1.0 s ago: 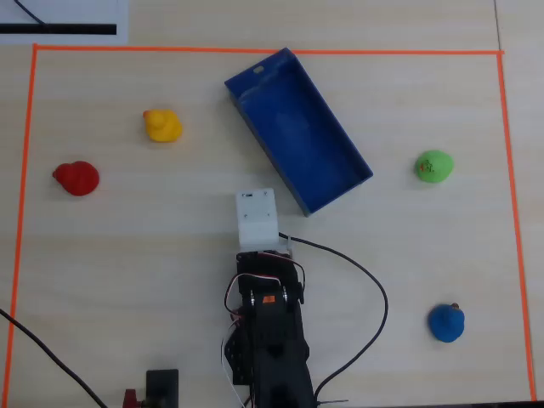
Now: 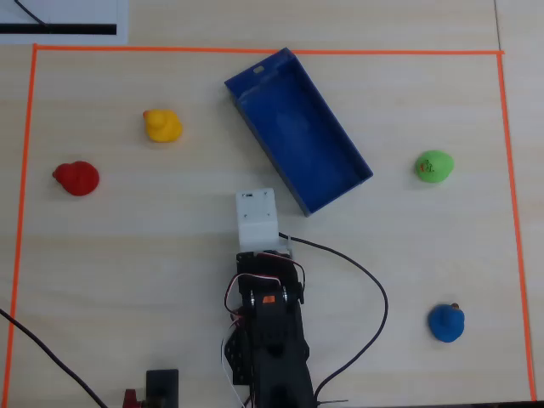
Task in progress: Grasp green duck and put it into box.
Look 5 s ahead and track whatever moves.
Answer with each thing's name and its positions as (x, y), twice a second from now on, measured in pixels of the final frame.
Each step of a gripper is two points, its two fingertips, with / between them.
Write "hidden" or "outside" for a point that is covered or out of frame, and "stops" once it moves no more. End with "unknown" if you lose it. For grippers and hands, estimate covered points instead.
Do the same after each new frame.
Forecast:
black robot gripper: (258, 236)/(264, 235) (258, 236)/(264, 235) (258, 236)/(264, 235) (358, 155)/(378, 175) (459, 73)/(491, 115) (454, 110)/(479, 144) (438, 144)/(456, 167) (431, 156)/(447, 173) (436, 157)/(451, 171) (373, 138)/(391, 146) (319, 132)/(341, 137)

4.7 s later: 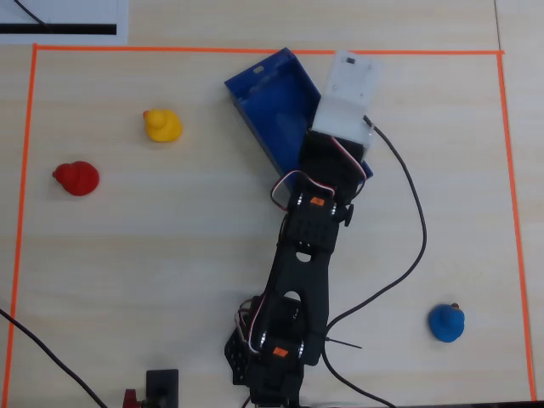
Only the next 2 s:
black robot gripper: (328, 127)/(348, 132) (313, 136)/(336, 140) (294, 152)/(315, 155) (269, 180)/(279, 180) (259, 222)/(265, 221)

